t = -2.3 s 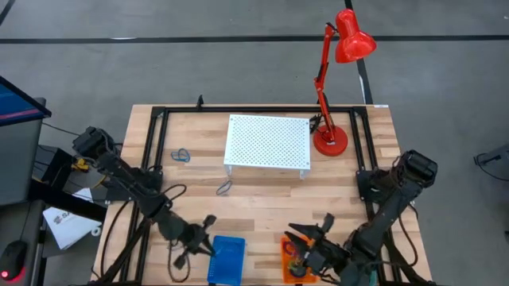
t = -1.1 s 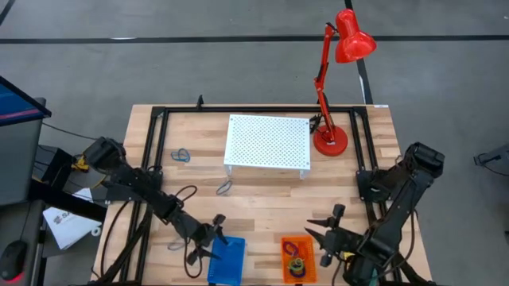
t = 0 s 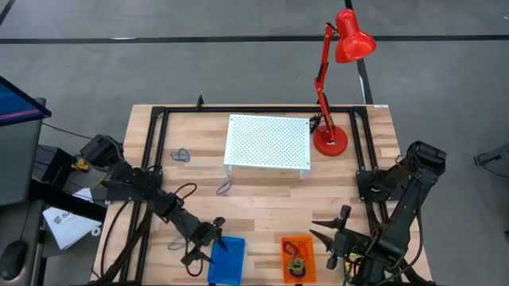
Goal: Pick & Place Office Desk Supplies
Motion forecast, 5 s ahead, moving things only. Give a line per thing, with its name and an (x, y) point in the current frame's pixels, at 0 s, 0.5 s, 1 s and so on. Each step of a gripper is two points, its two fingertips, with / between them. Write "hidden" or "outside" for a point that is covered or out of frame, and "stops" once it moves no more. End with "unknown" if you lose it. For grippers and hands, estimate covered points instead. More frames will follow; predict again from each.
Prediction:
gray hair tie: (176, 245) (176, 245) hidden hidden hidden (198, 246) (209, 253) (222, 256) stops
robot's left gripper: (226, 252)/(216, 266) (213, 244)/(205, 257) (188, 240)/(187, 250) (186, 243)/(186, 253) (189, 242)/(189, 242) (202, 247)/(202, 247) (211, 260)/(211, 260) (224, 260)/(221, 264) (230, 241)/(225, 254) (211, 174)/(215, 179) (192, 156)/(196, 160)

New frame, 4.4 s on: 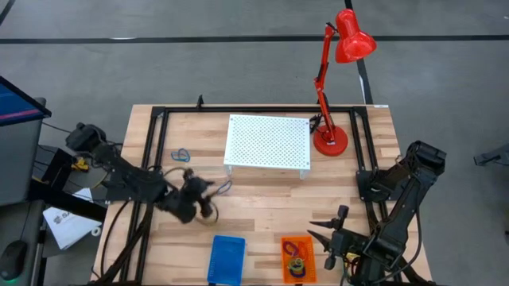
robot's left gripper: (216, 182)/(220, 190) (197, 161)/(201, 165) (188, 157)/(192, 161) (182, 159)/(186, 164) (182, 160)/(186, 164) (181, 163)/(184, 166) (183, 163)/(186, 166) (184, 157)/(187, 160) (190, 157)/(194, 160) stops

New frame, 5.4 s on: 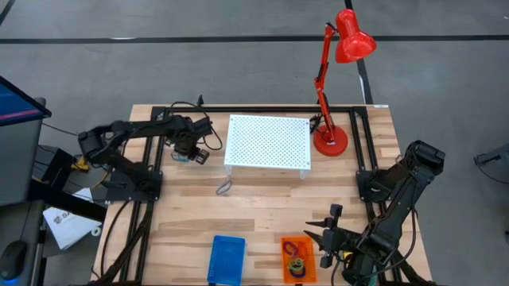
blue hair tie: (179, 156) (180, 156) (184, 157) (187, 158) hidden hidden hidden hidden (220, 252) (223, 255) (224, 257)
blue hair tie: (184, 155) (186, 158) (189, 159) hidden hidden (194, 160) hidden (194, 160) stops
white perforated shelf: (267, 143) (268, 143) (277, 146) (283, 148) stops
robot's left gripper: (187, 155)/(191, 157) (189, 163)/(193, 165) (213, 172)/(214, 173) (196, 161)/(199, 164) (194, 160)/(197, 163) (197, 155)/(197, 155) (204, 161)/(204, 161) (215, 215)/(215, 215) (222, 248)/(222, 248) (220, 258)/(219, 259) (226, 253)/(220, 263)

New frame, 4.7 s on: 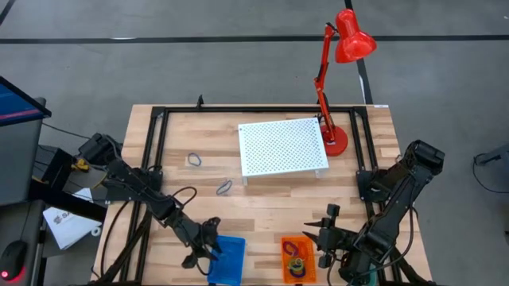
robot's left gripper: (222, 254)/(219, 260) (240, 234)/(236, 245) (259, 159)/(258, 168) (259, 156)/(260, 163) (253, 151)/(254, 159) (250, 149)/(251, 156) (247, 146)/(249, 153) (240, 155)/(241, 163) (208, 169)/(211, 175) (210, 175)/(213, 181) (217, 185)/(219, 191)

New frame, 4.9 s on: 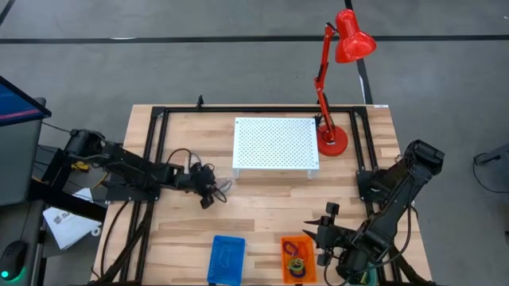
gray hair tie: (224, 188) (225, 187) (224, 187) (222, 202) (224, 228) (227, 246) stops
robot's left gripper: (216, 183)/(218, 189) (219, 186)/(221, 192) (220, 185)/(220, 185) (221, 200)/(221, 200) (220, 227)/(220, 227) (227, 252)/(227, 253) (229, 241)/(225, 252) (206, 155)/(211, 162) (196, 139)/(201, 143) (195, 153)/(200, 157) (197, 158)/(202, 162)

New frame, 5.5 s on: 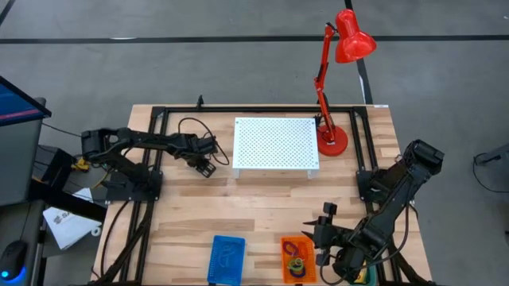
blue hair tie: hidden hidden hidden (213, 232) (222, 252) (224, 258) stops
robot's left gripper: (197, 165)/(201, 169) (201, 170)/(201, 170) (206, 193)/(206, 193) (210, 236)/(210, 236) (221, 256)/(221, 256) (226, 255)/(222, 261) (229, 254)/(222, 264) (231, 223)/(228, 234) (228, 232)/(225, 242) (230, 232)/(227, 241) (233, 233)/(231, 241)

